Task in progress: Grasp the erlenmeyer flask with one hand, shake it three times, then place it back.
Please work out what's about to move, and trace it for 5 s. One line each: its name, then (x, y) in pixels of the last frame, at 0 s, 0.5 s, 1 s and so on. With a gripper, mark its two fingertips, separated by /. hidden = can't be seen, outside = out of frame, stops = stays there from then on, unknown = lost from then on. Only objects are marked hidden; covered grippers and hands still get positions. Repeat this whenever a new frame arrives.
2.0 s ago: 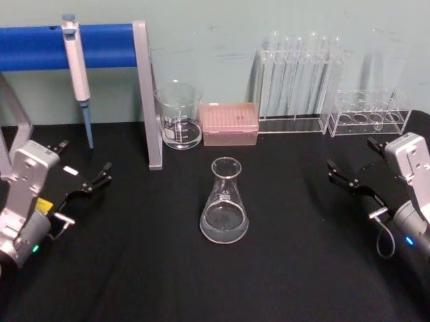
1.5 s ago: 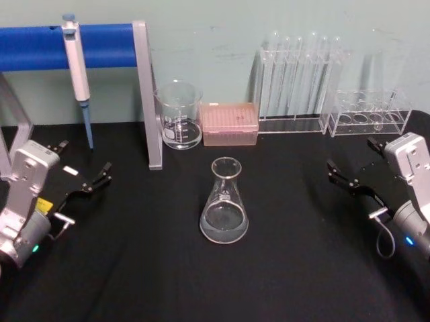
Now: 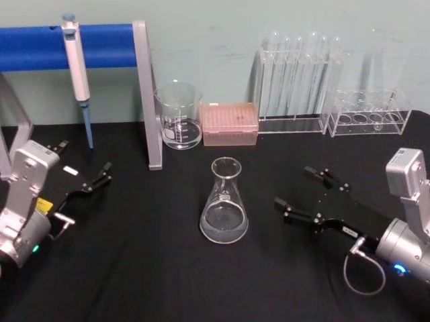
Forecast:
glass erlenmeyer flask: (224, 203) (224, 203) (224, 203) (224, 203) (224, 203) (225, 203) (225, 202) (226, 202) (228, 195) (237, 166) (245, 150)
robot's right gripper: (282, 201)/(311, 172) (253, 206)/(279, 175) (227, 198)/(253, 167) (211, 191)/(238, 161) (204, 188)/(231, 158) (203, 188)/(230, 158) (205, 186)/(228, 160) (210, 179)/(223, 166) (212, 176)/(224, 163) (223, 138)/(238, 125) (238, 112)/(254, 99)

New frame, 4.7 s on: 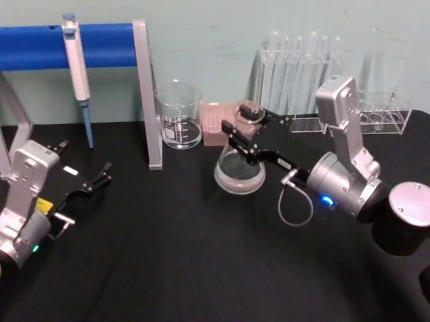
glass erlenmeyer flask: (242, 152) (247, 148) (252, 145) (251, 145) (229, 161) (217, 177) (205, 193) (206, 192) (229, 163) (252, 146) (270, 139)
robot's right gripper: (229, 123)/(245, 110) (241, 110)/(257, 98) (245, 111)/(261, 99) (239, 116)/(255, 104) (212, 135)/(226, 121) (187, 159)/(199, 142) (177, 178)/(187, 159) (182, 173)/(193, 154) (211, 136)/(224, 122) (241, 117)/(256, 106) (260, 111)/(277, 101)

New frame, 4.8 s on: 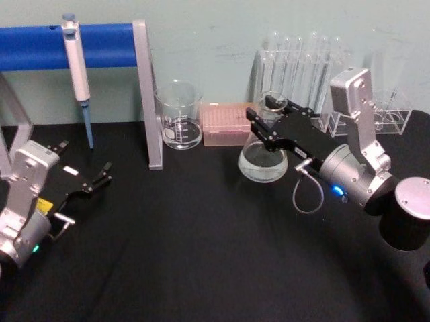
glass erlenmeyer flask: (265, 140) (277, 138) (258, 151) (230, 174) (212, 200) (210, 205) (234, 174) (262, 154) (280, 144) (286, 140) (276, 144)
robot's right gripper: (254, 112)/(270, 102) (267, 110)/(283, 101) (246, 123)/(261, 111) (210, 152)/(223, 137) (190, 180)/(200, 162) (188, 187)/(197, 167) (217, 147)/(230, 132) (252, 123)/(267, 111) (273, 114)/(289, 104) (277, 112)/(293, 103) (265, 116)/(281, 105)

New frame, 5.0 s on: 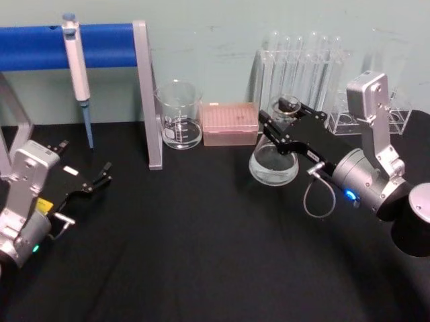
glass erlenmeyer flask: (276, 144) (255, 155) (239, 165) (231, 171) (230, 178) (229, 183) (228, 188) (227, 191) (227, 194) stops
robot's right gripper: (265, 116)/(281, 105) (242, 127)/(257, 115) (221, 140)/(234, 125) (214, 148)/(227, 133) (214, 153)/(227, 139) (213, 160)/(225, 146) (211, 164)/(223, 151) (210, 168)/(222, 154) (210, 172)/(222, 158) stops

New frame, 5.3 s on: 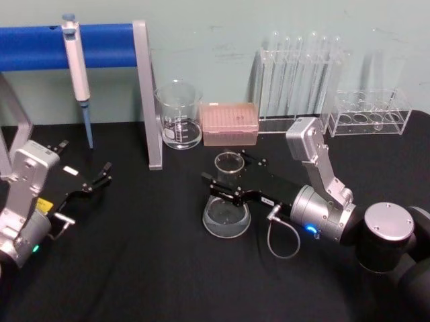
robot's right gripper: (208, 176)/(227, 155) (205, 181)/(231, 152) (210, 185)/(235, 155) (236, 195)/(260, 165) (258, 185)/(284, 156) (283, 138)/(320, 123) (283, 146)/(320, 134) (281, 154)/(318, 143) stops

